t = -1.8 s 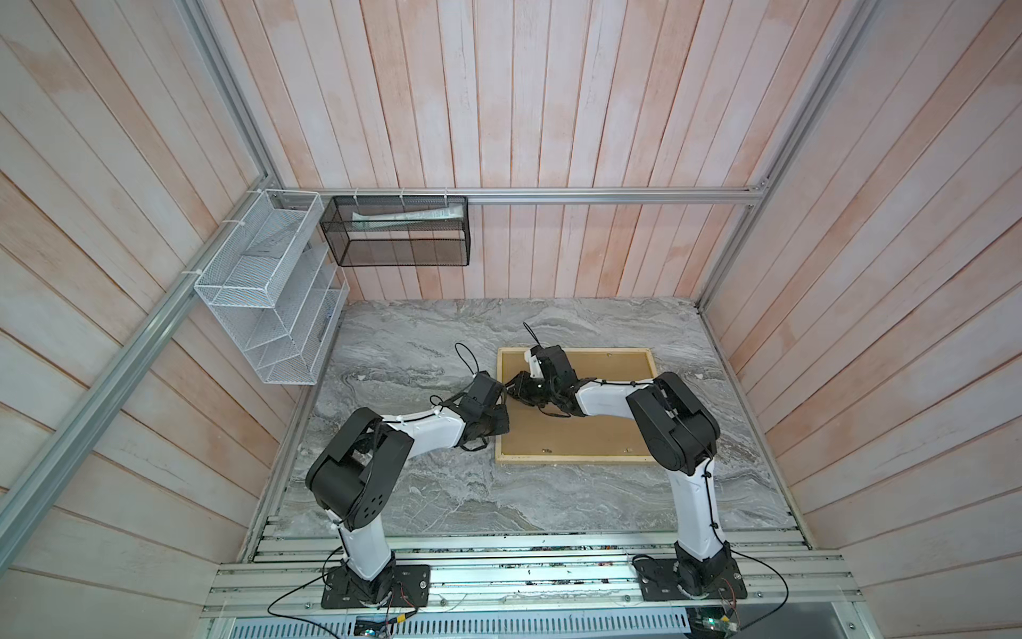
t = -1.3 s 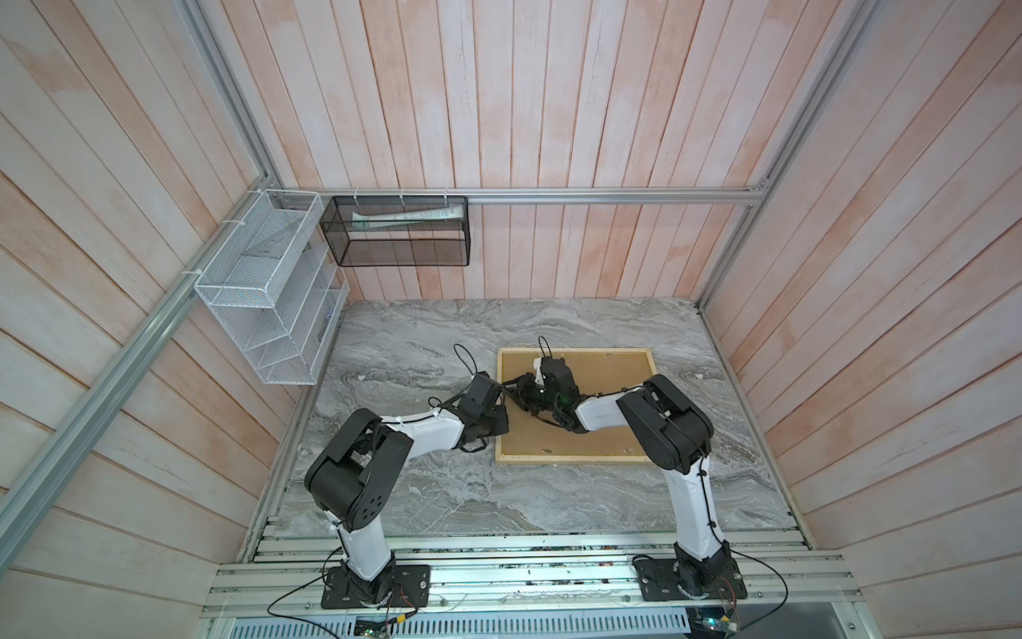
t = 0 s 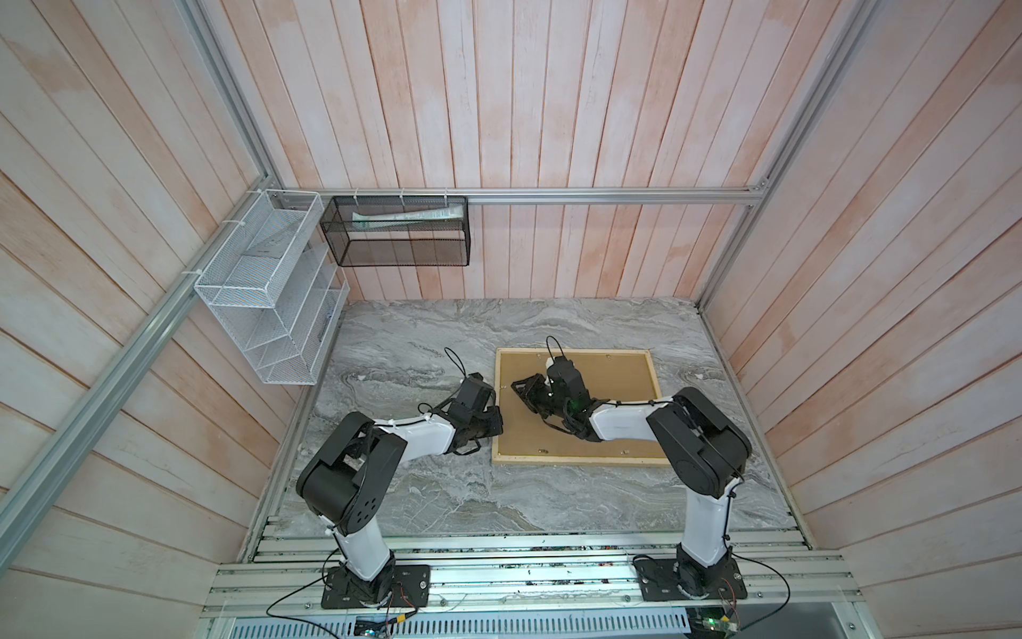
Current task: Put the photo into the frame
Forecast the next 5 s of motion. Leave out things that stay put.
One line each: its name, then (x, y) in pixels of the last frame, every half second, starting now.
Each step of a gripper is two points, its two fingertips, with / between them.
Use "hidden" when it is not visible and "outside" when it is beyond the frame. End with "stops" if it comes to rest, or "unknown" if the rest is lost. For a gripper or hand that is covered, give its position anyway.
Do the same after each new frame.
wooden picture frame: (578, 406) (568, 403) (562, 401) (562, 401) (562, 401) (562, 401) (561, 400) (559, 396) (550, 396) (538, 399) (532, 399)
robot's left gripper: (494, 422)/(499, 421) (478, 414)/(483, 414) (470, 404)/(483, 402) (467, 446)/(484, 441) (465, 445)/(482, 439) (467, 446)/(484, 441) (472, 444)/(489, 438) (476, 441)/(492, 436) (487, 438)/(504, 432) (497, 446)/(516, 439) (497, 449)/(516, 442)
robot's right gripper: (513, 384)/(517, 389) (578, 374)/(583, 378) (609, 381)/(616, 384) (633, 384)/(640, 387) (638, 387)/(646, 389) (638, 391)/(646, 394) (636, 391)/(643, 393) (634, 391)/(638, 394) (632, 405)/(636, 409) (617, 415)/(619, 418) (604, 423)/(608, 427)

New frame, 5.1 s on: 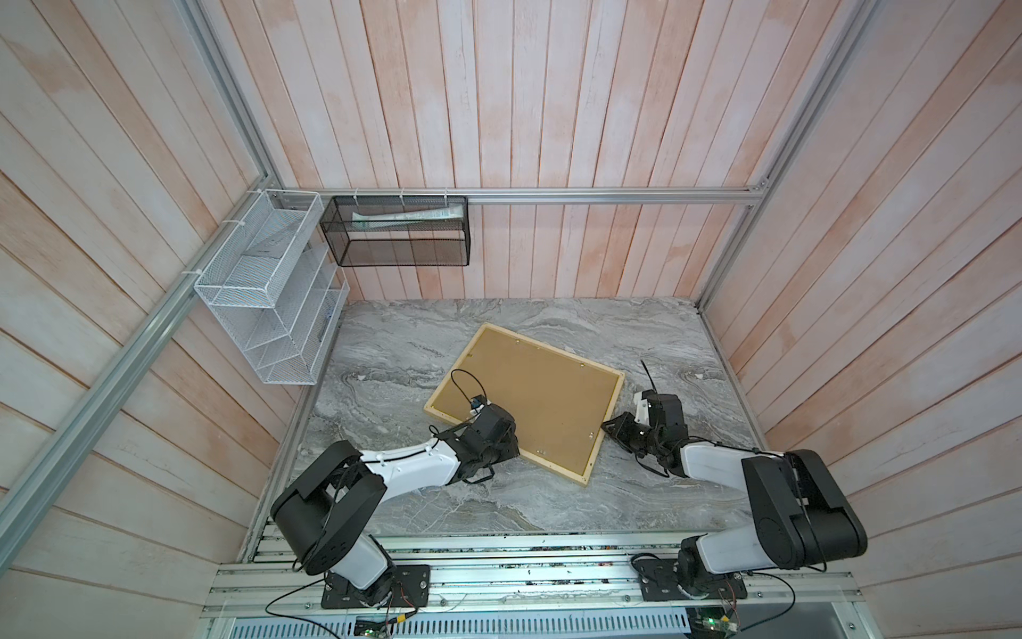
wooden picture frame: (530, 399) (538, 397) (546, 395) (553, 394) (554, 397) (556, 400) (558, 400) (560, 403) (564, 408) (567, 414) (565, 417)
robot's left gripper: (496, 447)/(516, 441) (496, 445)/(515, 439) (502, 426)/(517, 423) (502, 422)/(513, 423) (502, 421)/(511, 422) (503, 421)/(512, 423) (503, 422)/(514, 425) (498, 420)/(510, 422) stops
robot's right gripper: (604, 426)/(608, 430) (605, 421)/(611, 425) (609, 414)/(616, 418) (610, 412)/(617, 416) (577, 433)/(583, 435) (551, 434)/(557, 435) (534, 457)/(539, 456) (508, 459)/(511, 458) (519, 428)/(522, 428) (519, 391)/(524, 392) (513, 383)/(518, 385)

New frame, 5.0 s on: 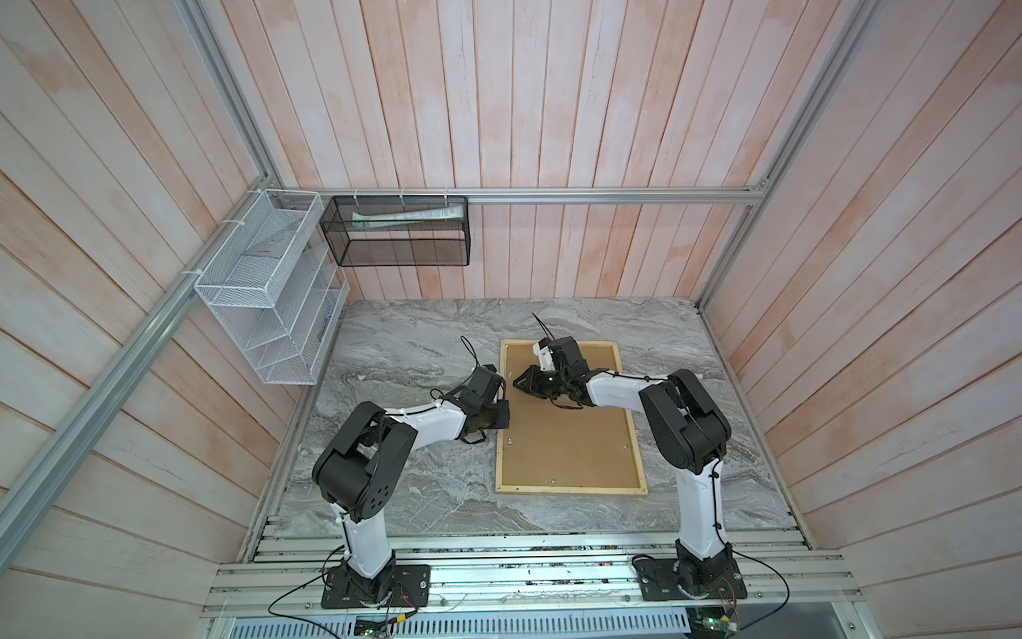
robot's right gripper: (513, 384)/(519, 385) (510, 378)/(515, 381) (507, 371)/(511, 377) (505, 370)/(507, 376) (503, 368)/(505, 375) (502, 369)/(504, 374) (507, 344)/(511, 347) (504, 363)/(508, 364) (502, 369)/(505, 370) (502, 371)/(505, 372) (532, 365)/(536, 367)

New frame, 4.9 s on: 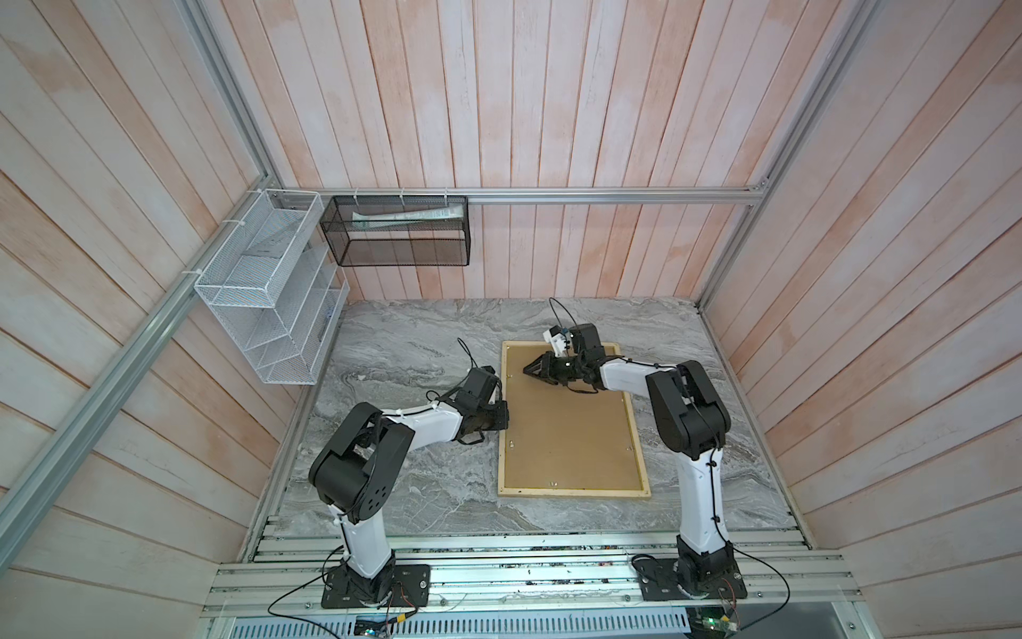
wooden picture frame: (567, 419) (560, 412) (556, 406) (556, 406) (556, 406) (556, 406) (554, 404) (552, 401) (552, 401) (546, 387) (546, 387)
robot's left gripper: (502, 418)/(506, 418) (496, 410)/(500, 409) (490, 399)/(496, 398) (476, 413)/(486, 411) (480, 439)/(490, 438) (484, 445)/(491, 444) (486, 445)/(491, 445) (485, 442)/(490, 442) (483, 440)/(488, 439) (477, 425)/(483, 425) (471, 422)/(485, 420)
robot's right gripper: (523, 370)/(527, 372) (567, 375)/(572, 377) (571, 391)/(576, 394) (539, 412)/(545, 413) (513, 425)/(518, 427) (501, 427)/(506, 429) (492, 425)/(497, 428) (490, 419)/(494, 423) (500, 411)/(504, 414) (555, 387)/(561, 390) (592, 386)/(600, 390)

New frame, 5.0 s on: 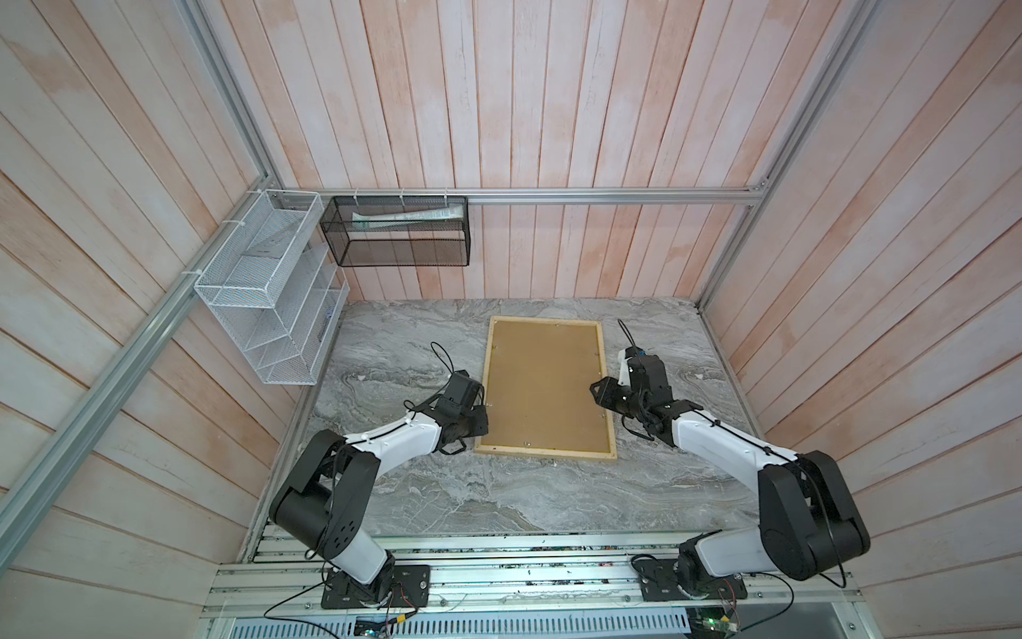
wooden picture frame: (546, 387) (545, 387) (543, 388) (513, 393) (511, 393) (518, 393) (550, 394) (563, 405) stops
robot's left gripper: (471, 422)/(485, 420) (470, 423)/(487, 420) (468, 424)/(485, 421) (459, 439)/(478, 432) (456, 446)/(475, 437) (459, 450)/(475, 444) (487, 418)/(496, 417) (483, 403)/(489, 403) (475, 418)/(486, 418) (481, 432)/(490, 431) (483, 430)/(489, 429)
robot's right gripper: (592, 387)/(600, 390) (607, 394)/(618, 397) (598, 416)/(608, 420) (552, 434)/(560, 438) (557, 413)/(565, 417) (556, 418)/(564, 421) (561, 418)/(569, 422) (565, 416)/(572, 419) (539, 408)/(547, 410) (505, 399)/(512, 400) (488, 395)/(495, 395)

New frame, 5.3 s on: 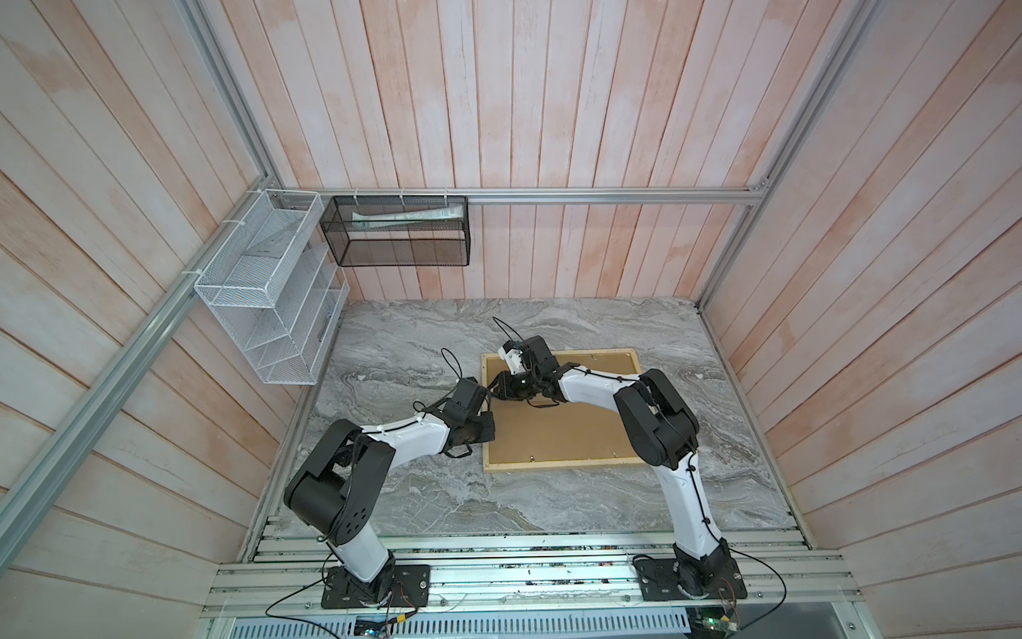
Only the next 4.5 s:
wooden picture frame: (570, 409) (569, 409) (569, 409) (569, 409) (569, 409) (564, 409) (548, 405) (536, 401) stops
robot's left gripper: (484, 430)/(489, 429) (484, 430)/(489, 429) (484, 430)/(489, 429) (484, 430)/(489, 429) (484, 430)/(489, 429) (480, 427)/(485, 426) (466, 421)/(470, 421) (445, 421)/(457, 419) (437, 407)/(454, 403) (445, 413)/(462, 411)
robot's right gripper: (486, 392)/(493, 392) (483, 392)/(488, 392) (483, 392)/(489, 392) (481, 389)/(486, 390) (481, 392)/(486, 392) (503, 390)/(509, 391) (593, 379)/(603, 380) (622, 392)/(634, 394) (627, 396)/(639, 397) (623, 408)/(634, 410)

